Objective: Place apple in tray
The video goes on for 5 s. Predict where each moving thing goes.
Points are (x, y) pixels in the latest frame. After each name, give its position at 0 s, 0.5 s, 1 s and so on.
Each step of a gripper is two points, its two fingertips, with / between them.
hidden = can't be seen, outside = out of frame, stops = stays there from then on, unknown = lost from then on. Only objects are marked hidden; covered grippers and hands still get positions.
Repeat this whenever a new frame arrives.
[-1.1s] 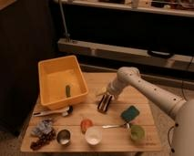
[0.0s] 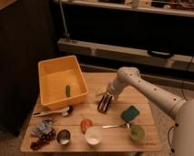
robot's right gripper: (112, 100)/(96, 96) (112, 100)/(96, 96) (112, 100)/(95, 96) (110, 97)/(92, 96) (109, 98)/(89, 98) (107, 100)/(87, 101) (102, 110)/(81, 113) (101, 114)/(81, 117) (97, 117)/(77, 120) (94, 120)/(76, 125) (87, 123)/(80, 126)

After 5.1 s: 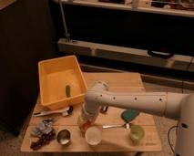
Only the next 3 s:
red apple: (85, 125) (99, 112) (105, 91) (87, 81) (72, 78) (67, 84) (65, 88)
robot's right gripper: (87, 123)/(82, 125) (97, 110)/(96, 110) (103, 89)/(102, 89) (85, 79)/(84, 79) (69, 77)/(65, 76) (72, 85)/(56, 84) (73, 87)/(55, 87)

